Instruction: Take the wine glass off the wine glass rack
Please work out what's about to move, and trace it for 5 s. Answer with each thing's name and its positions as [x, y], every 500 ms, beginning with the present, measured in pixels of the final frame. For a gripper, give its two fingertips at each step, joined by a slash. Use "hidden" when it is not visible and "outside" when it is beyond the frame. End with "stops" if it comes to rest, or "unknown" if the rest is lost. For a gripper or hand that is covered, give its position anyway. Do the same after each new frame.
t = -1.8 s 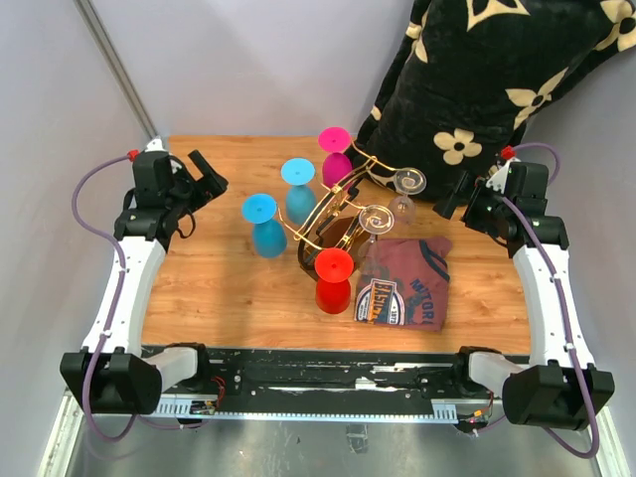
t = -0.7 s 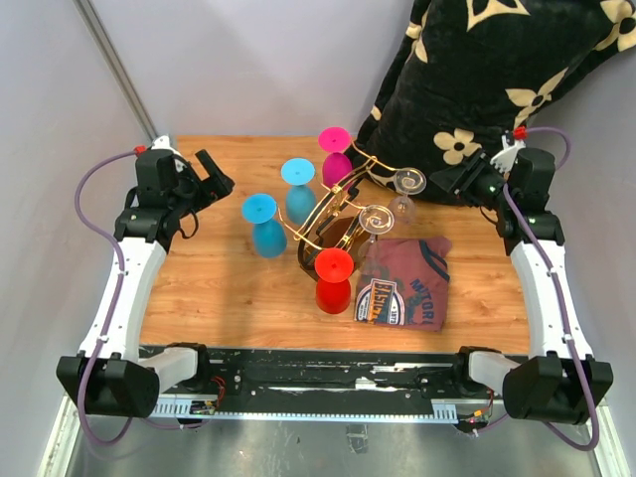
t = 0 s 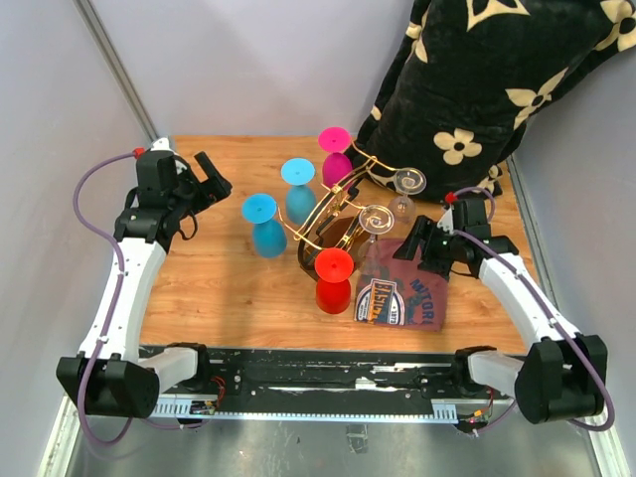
folded maroon printed shirt: [402, 282] [416, 283] [457, 288] [462, 290] [470, 278] [489, 254] [506, 241] [514, 242] stops
robot's right gripper: [395, 256]/[417, 266] [385, 278]/[415, 288] [448, 274]/[480, 292] [425, 279]/[459, 293] [441, 284]/[474, 300] [467, 243]/[499, 256] [493, 235]/[527, 243] [471, 251]/[505, 257] [460, 203]/[497, 215] [425, 177]/[436, 185] [427, 173]/[436, 180]

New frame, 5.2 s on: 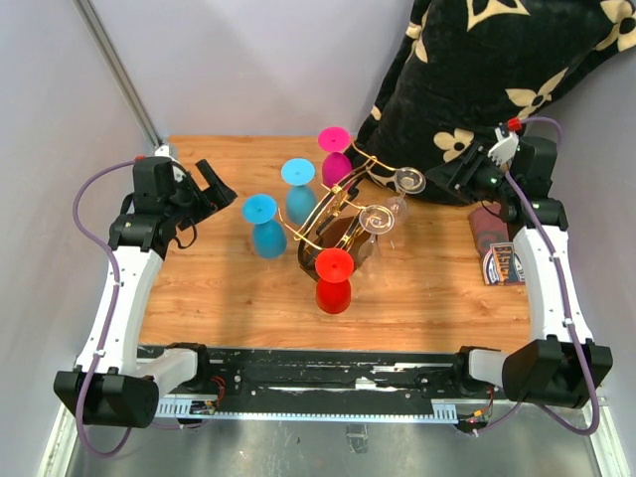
clear wine glass: [399, 201] [402, 201] [408, 205] [409, 199] [415, 196] [419, 197] [412, 186] [396, 173] [388, 172] [406, 179] [460, 205]
gold wine glass rack: [337, 219] [337, 219] [337, 219] [337, 219] [337, 219] [338, 220] [343, 218] [352, 217] stops
red wine glass: [334, 281] [334, 281] [334, 281] [334, 281] [332, 282] [332, 282] [344, 280] [376, 271] [386, 268] stops
blue wine glass: [265, 227] [265, 227] [265, 227] [265, 227] [265, 225] [267, 225] [273, 229] [288, 241] [293, 245] stops
clear wine glass: [372, 242] [372, 242] [372, 242] [372, 242] [371, 244] [372, 244] [378, 239] [394, 223] stops
robot's right gripper: [427, 173]/[436, 181] [420, 176]/[427, 182] [417, 178]/[420, 180] [413, 176]/[413, 177] [415, 181]/[415, 181] [429, 180]/[429, 181] [417, 166]/[417, 166] [399, 151]/[400, 152] [392, 153]/[392, 153] [409, 160]/[409, 161] [461, 186]/[461, 186]

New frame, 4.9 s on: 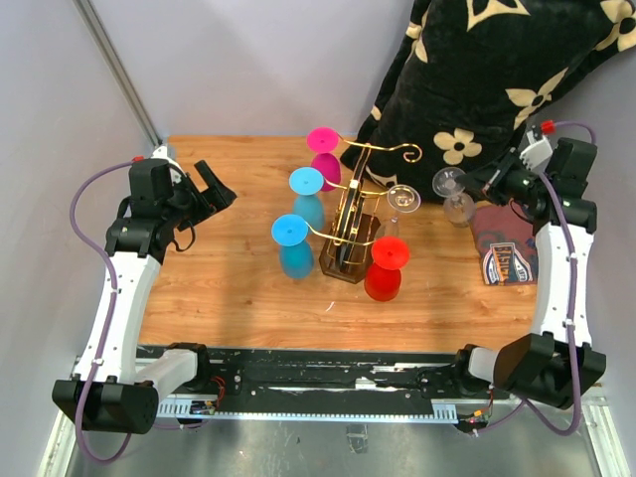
clear wine glass: [455, 199] [494, 246] [478, 171] [386, 150] [294, 155] [278, 178] [270, 183] [271, 184] [272, 182] [272, 176] [237, 136]
robot's left gripper: [204, 211]/[234, 194] [205, 212]/[235, 196] [223, 191]/[228, 188] [235, 159]/[260, 148] [257, 158]/[272, 142] [263, 158]/[274, 139] [267, 163]/[274, 146] [268, 166]/[274, 148] [267, 169]/[274, 151] [269, 166]/[273, 149] [232, 126]/[233, 106]
robot's right gripper: [457, 179]/[457, 179] [486, 232]/[487, 232] [455, 185]/[457, 184] [342, 186]/[342, 185] [295, 199]/[295, 197] [280, 219]/[280, 218] [279, 228]/[279, 226] [283, 226]/[283, 225] [284, 223]/[283, 222] [286, 226]/[281, 202] [321, 227]/[324, 177]

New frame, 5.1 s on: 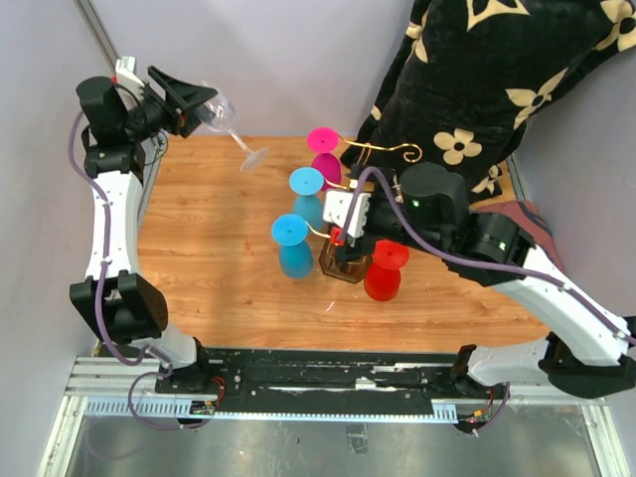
clear wine glass: [225, 122] [196, 146] [179, 157] [173, 165] [172, 168] [172, 168] [172, 168] hidden hidden hidden hidden
robot's left gripper: [212, 111]/[216, 91] [171, 134]/[188, 117] [160, 145]/[182, 132] [149, 145]/[170, 132] [151, 158]/[170, 145] [151, 171]/[176, 152] [147, 164]/[172, 143] [161, 141]/[188, 115] [194, 151]/[220, 127] [196, 163]/[222, 140] [202, 167]/[228, 145]
robot's right gripper: [335, 227]/[345, 176] [346, 240]/[362, 194] [346, 238]/[365, 197] [363, 218]/[390, 181] [365, 212]/[392, 177] [365, 212]/[393, 178] [367, 209]/[400, 185] [355, 164]/[381, 156] [328, 143]/[345, 146] [322, 145]/[337, 150] [328, 141]/[343, 147]

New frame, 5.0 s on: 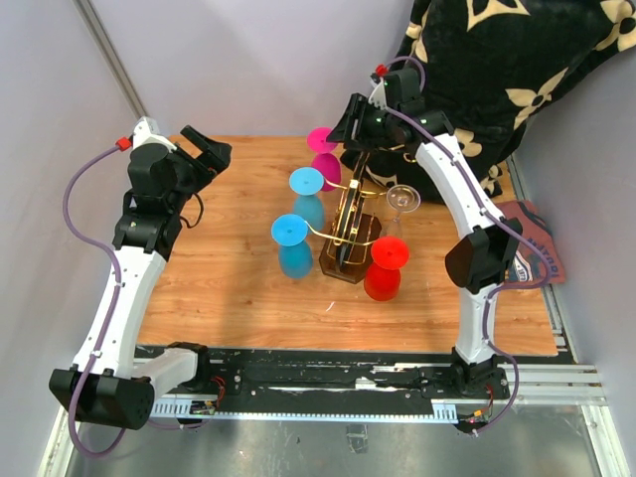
pink wine glass: [325, 159] [329, 156] [339, 145] [346, 139] [353, 143] [351, 143] [334, 139] [302, 155] [281, 164] [262, 171] [261, 173]
robot's left gripper: [202, 167]/[228, 145] [204, 167]/[230, 145] [205, 167]/[230, 146] [206, 168]/[231, 147] [206, 169]/[232, 148] [212, 161]/[238, 140] [224, 141]/[248, 122] [235, 134]/[251, 117] [247, 147]/[256, 130] [247, 155]/[258, 138] [248, 161]/[258, 145]
robot's right gripper: [328, 140]/[343, 146] [327, 143]/[330, 144] [338, 134]/[338, 135] [342, 120]/[342, 120] [352, 135]/[353, 135] [349, 135]/[350, 136] [338, 137]/[339, 137] [310, 190]/[310, 189] [296, 199]/[296, 198] [279, 214]/[279, 213] [279, 214]/[278, 213]

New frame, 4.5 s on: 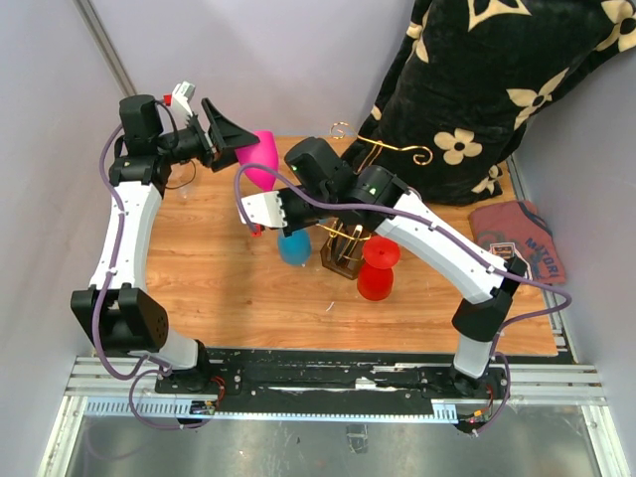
pink wine glass: [261, 172] [261, 173] [260, 174] [245, 165] [205, 163] [174, 191] [156, 209] [145, 213] stops
robot's left gripper: [247, 155]/[258, 138] [248, 161]/[258, 145] [250, 162]/[259, 148] [243, 153]/[252, 141] [182, 139]/[200, 125] [149, 186]/[173, 172] [135, 202]/[159, 187] [127, 207]/[148, 191] [121, 211]/[147, 190] [126, 213]/[153, 191] [129, 203]/[156, 179]
robot's right gripper: [279, 214]/[279, 213] [279, 214]/[278, 213] [278, 216]/[278, 215] [284, 233]/[276, 190] [311, 225]/[318, 174] [310, 238]/[319, 192] [319, 227]/[334, 182] [332, 225]/[350, 181] [336, 222]/[354, 178] [338, 221]/[357, 177] [344, 208]/[370, 175]

